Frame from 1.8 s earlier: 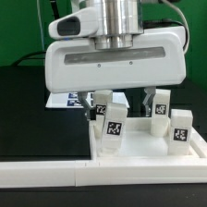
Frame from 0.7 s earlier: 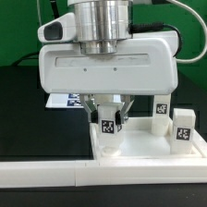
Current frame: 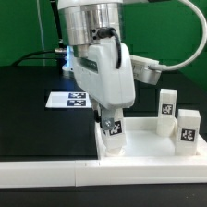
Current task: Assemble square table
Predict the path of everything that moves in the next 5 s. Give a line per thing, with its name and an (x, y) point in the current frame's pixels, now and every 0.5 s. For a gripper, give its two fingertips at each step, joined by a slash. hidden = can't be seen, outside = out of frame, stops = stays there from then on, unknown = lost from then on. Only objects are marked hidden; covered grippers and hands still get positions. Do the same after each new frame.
white table leg with tags: (113, 129) (117, 128) (120, 128) (120, 128) (118, 129) (118, 130) (118, 130) (119, 130) (119, 130) (118, 131) (117, 131)
gripper: (102, 122)/(106, 127) (111, 120)/(115, 126) (103, 117)/(137, 125) (98, 120)/(141, 122) (108, 121)/(126, 123) (104, 121)/(112, 128) (112, 120)/(117, 127) (111, 117)/(143, 129) (103, 121)/(146, 124) (100, 122)/(134, 124) (108, 122)/(127, 125)

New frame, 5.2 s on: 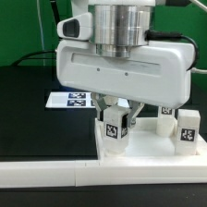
gripper: (108, 121)/(124, 126) (114, 120)/(118, 127) (109, 121)/(124, 130) (100, 120)/(133, 130) (96, 127)/(138, 129) (108, 127)/(126, 129) (110, 125)/(123, 130) (114, 126)/(117, 132) (108, 124)/(129, 135) (93, 126)/(135, 130) (97, 125)/(133, 125)

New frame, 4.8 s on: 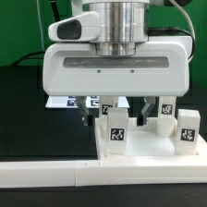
gripper: (94, 125)/(137, 125) (105, 125)/(125, 126) (104, 123)/(118, 127) (110, 121)/(112, 128) (108, 120)/(120, 133) (100, 122)/(129, 132) (94, 125)/(136, 128) (107, 125)/(124, 128) (112, 124)/(121, 130) (121, 124)/(118, 130) (115, 124)/(124, 134)

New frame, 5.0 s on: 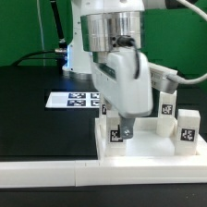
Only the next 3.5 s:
gripper: (115, 124)/(124, 134) (106, 124)/(132, 134) (97, 126)/(137, 131) (105, 127)/(128, 130) (110, 127)/(123, 131) (119, 126)/(119, 133) (119, 126)/(114, 133) (120, 126)/(112, 133)

